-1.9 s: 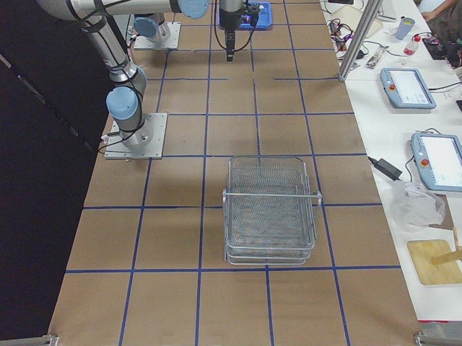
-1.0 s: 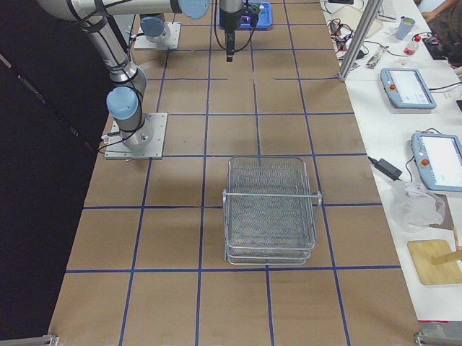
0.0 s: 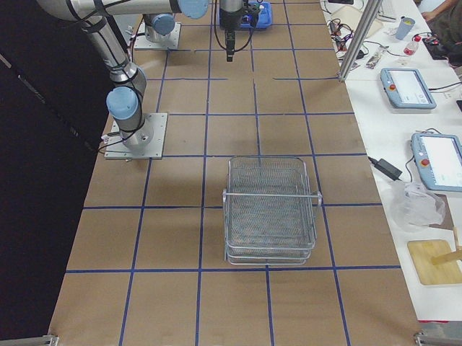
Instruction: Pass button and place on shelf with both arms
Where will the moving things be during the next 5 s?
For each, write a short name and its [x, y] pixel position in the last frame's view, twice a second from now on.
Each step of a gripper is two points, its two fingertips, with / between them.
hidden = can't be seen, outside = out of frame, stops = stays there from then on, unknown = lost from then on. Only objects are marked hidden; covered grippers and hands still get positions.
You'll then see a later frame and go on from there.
robot's left gripper: [242, 8]/[240, 16] [239, 15]/[236, 22] [236, 17]/[234, 23] [237, 18]/[235, 21] [248, 17]/[243, 19] [255, 25]/[249, 26] [257, 39]/[250, 40] stops
robot's right gripper: [229, 47]/[230, 61] [229, 47]/[230, 61] [230, 48]/[230, 62] [230, 48]/[230, 63] [230, 49]/[230, 63] [235, 48]/[231, 64] [247, 37]/[234, 54] [259, 29]/[241, 43] [265, 29]/[245, 40] [263, 32]/[242, 42] [264, 29]/[243, 38]

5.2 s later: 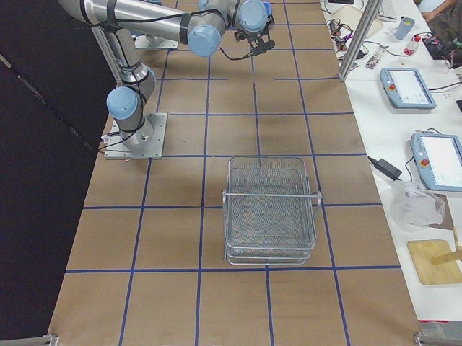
robot's left gripper: [256, 43]/[248, 44] [256, 42]/[247, 44] [256, 43]/[247, 44] [256, 43]/[247, 45] [256, 43]/[247, 44] [256, 43]/[247, 44] [256, 42]/[248, 44] [257, 42]/[246, 44] [262, 37]/[241, 41] [262, 32]/[242, 35] [260, 15]/[242, 19]
robot's right gripper: [265, 27]/[244, 36] [266, 29]/[246, 38] [267, 29]/[246, 38] [268, 30]/[247, 38] [268, 31]/[247, 39] [265, 33]/[250, 38] [262, 34]/[253, 38] [263, 34]/[253, 37] [263, 34]/[255, 37] [268, 37]/[260, 41] [267, 57]/[261, 64]

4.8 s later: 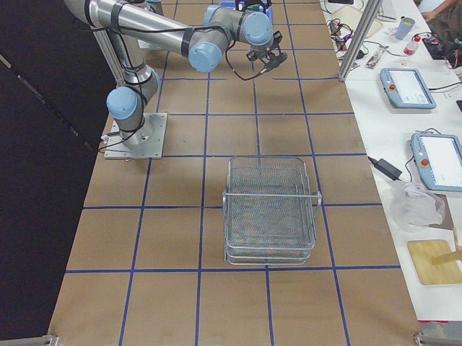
red push button: hidden hidden [258, 130] [258, 137] [260, 152] [261, 166] [261, 167] stops
robot's left gripper: [262, 23]/[244, 26] [255, 5]/[239, 9] outside outside outside outside outside stops
robot's right gripper: [270, 47]/[263, 52] [264, 74]/[259, 81] [261, 111]/[259, 119] [264, 148]/[264, 157] [265, 161]/[265, 170] [263, 164]/[263, 172] [263, 162]/[263, 176] [260, 149]/[259, 172] [251, 105]/[251, 125] [242, 65]/[244, 81] [230, 52]/[229, 66]

